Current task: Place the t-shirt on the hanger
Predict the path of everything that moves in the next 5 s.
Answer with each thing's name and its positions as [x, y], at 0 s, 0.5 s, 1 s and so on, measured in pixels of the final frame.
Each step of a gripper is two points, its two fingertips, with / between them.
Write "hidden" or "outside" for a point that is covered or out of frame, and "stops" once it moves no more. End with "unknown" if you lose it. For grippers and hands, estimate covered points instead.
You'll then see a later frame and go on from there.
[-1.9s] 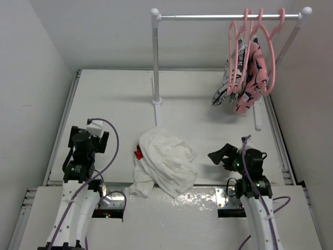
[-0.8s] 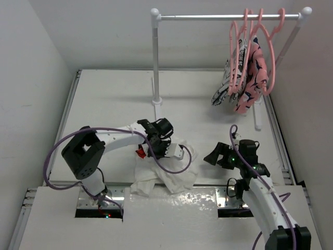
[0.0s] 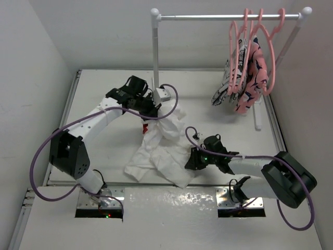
white t-shirt with red print: [161, 147] [163, 134] [169, 99] [172, 147] [174, 147] [174, 147] [174, 145] [170, 124] [162, 117] [159, 129] [155, 143]
robot's left gripper: [158, 118]/[158, 119] [155, 98]/[155, 99] [141, 79]/[142, 81] [127, 149]/[125, 161] [135, 119]/[140, 125] [136, 113]/[144, 120] [138, 124]/[138, 124] [129, 78]/[130, 79] [116, 90]/[116, 91] [106, 140]/[111, 154] [155, 126]/[157, 141]
robot's right gripper: [185, 167]/[186, 166] [187, 147]/[187, 147] [211, 123]/[211, 123] [212, 162]/[226, 155] [185, 143]/[195, 138] [173, 130]/[186, 123] [180, 128]/[183, 126] [185, 110]/[185, 110] [203, 120]/[203, 119] [195, 162]/[198, 160] [185, 151]/[199, 147]

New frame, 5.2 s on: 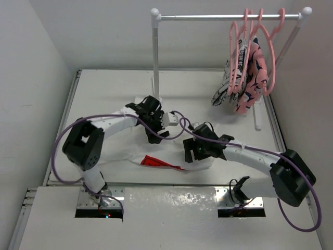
white t-shirt with red print: [155, 145] [155, 141] [155, 136] [157, 138] [159, 141] stops
pink plastic hanger: [237, 56] [237, 56] [237, 56] [237, 56] [237, 56] [237, 56] [237, 56] [237, 56] [237, 56] [233, 53] [231, 50]
robot's left gripper: [157, 129]/[160, 143] [159, 134]/[159, 134] [150, 110]/[150, 111] [146, 135]/[146, 136] [138, 146]/[138, 147] [136, 149]/[136, 149] [136, 149]/[136, 149] [136, 149]/[136, 150] [135, 149]/[136, 150] [134, 146]/[135, 151] [132, 137]/[136, 150]
robot's right gripper: [186, 159]/[198, 155] [192, 156]/[192, 156] [189, 134]/[190, 134] [189, 155]/[196, 151] [185, 147]/[200, 139] [185, 88]/[195, 83] [228, 44]/[244, 41] [233, 49]/[246, 47] [230, 55]/[241, 53] [233, 55]/[234, 55] [233, 55]/[234, 55]

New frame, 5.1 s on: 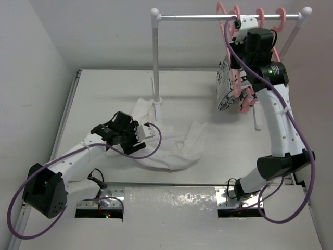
white t-shirt with red print: [160, 142] [160, 142] [160, 142] [157, 146] [154, 150] [151, 147] [149, 141] [148, 139] [149, 140] [149, 143] [149, 145]
pink plastic hanger: [231, 50] [214, 80] [204, 104] [203, 121] [203, 127] [201, 132] [197, 137] [195, 142] [194, 147] [197, 151] [199, 149]
robot's left gripper: [132, 137]/[136, 150] [137, 132]/[142, 144] [146, 135]/[148, 141] [136, 157]/[136, 162] [138, 156]/[138, 161] [141, 152]/[141, 152] [149, 125]/[150, 125] [151, 122]/[151, 123] [151, 120]/[151, 120] [136, 144]/[136, 146] [137, 147]/[136, 153]
robot's right gripper: [234, 56]/[234, 56] [218, 86]/[219, 86] [209, 110]/[210, 110] [209, 129]/[209, 128] [208, 133]/[208, 133] [208, 137]/[208, 137] [205, 143]/[205, 142] [201, 146]/[202, 145] [201, 153]/[201, 153] [205, 155]/[206, 155] [207, 153]/[208, 153]

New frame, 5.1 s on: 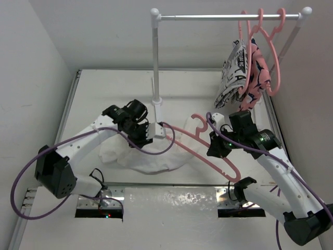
pink plastic hanger: [199, 148] [201, 149] [201, 149] [200, 150] [197, 151] [192, 148] [189, 146] [187, 145] [180, 147] stops
robot's left gripper: [142, 143]/[142, 148] [145, 151]/[145, 156] [142, 150]/[143, 155] [145, 142]/[145, 143] [151, 129]/[151, 130] [153, 131]/[153, 131] [157, 135]/[157, 135] [161, 136]/[161, 137] [155, 125]/[154, 138] [148, 124]/[146, 139] [149, 134]/[148, 139]
robot's right gripper: [208, 153]/[208, 153] [209, 152]/[209, 152] [210, 153]/[210, 153] [210, 156]/[211, 155] [208, 158]/[208, 157] [202, 154]/[202, 153] [193, 149]/[193, 148] [189, 148]/[189, 147] [182, 150]/[182, 149] stops

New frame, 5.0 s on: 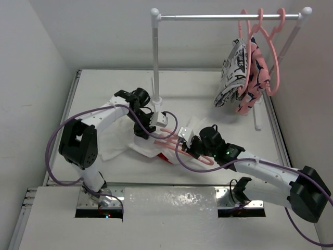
white t-shirt with red print: [148, 140] [148, 140] [148, 139] [145, 135] [145, 134] [145, 135] [146, 139] stops
pink plastic hanger: [178, 146] [174, 145] [168, 140] [154, 120] [155, 112] [156, 111] [155, 119] [152, 130] [149, 133] [151, 133] [154, 133]
robot's left gripper: [149, 133]/[148, 139] [150, 139]/[150, 141] [153, 144]/[153, 145] [142, 126]/[142, 127] [146, 123]/[146, 124] [148, 121]/[148, 121] [141, 129]/[142, 130] [134, 137]/[134, 139] [132, 141]/[132, 143] stops
robot's right gripper: [181, 148]/[182, 148] [181, 146]/[181, 145] [176, 144]/[176, 143] [171, 117]/[187, 106] [164, 122]/[176, 122] [162, 125]/[171, 127] [177, 132]/[177, 132] [188, 133]/[188, 133] [190, 129]/[190, 129] [192, 130]/[192, 130] [193, 126]/[193, 126]

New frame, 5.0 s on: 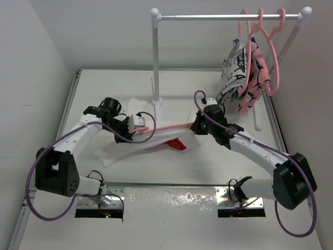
white t-shirt with red print: [148, 139] [150, 140] [150, 140] [150, 141] [150, 141] [154, 141] [162, 142] [172, 142] [176, 141] [178, 140] [178, 139]
pink plastic hanger: [153, 133] [159, 132] [161, 133] [161, 134] [162, 133] [164, 132] [169, 131] [175, 130] [177, 130] stops
robot's left gripper: [131, 140]/[131, 142] [138, 139]/[139, 140] [142, 136]/[142, 138] [141, 139]/[141, 141] [143, 137]/[143, 139] [143, 132]/[143, 134] [131, 121]/[132, 132] [133, 127]/[133, 128] [130, 122]/[130, 124] [132, 124]/[134, 132] [136, 125]/[136, 125]
robot's right gripper: [193, 127]/[193, 127] [181, 124]/[182, 123] [172, 134]/[177, 123] [163, 135]/[166, 127] [170, 140]/[173, 132] [171, 140]/[172, 140] [185, 141]/[185, 140] [189, 139]/[189, 139] [193, 139]/[193, 138] stops

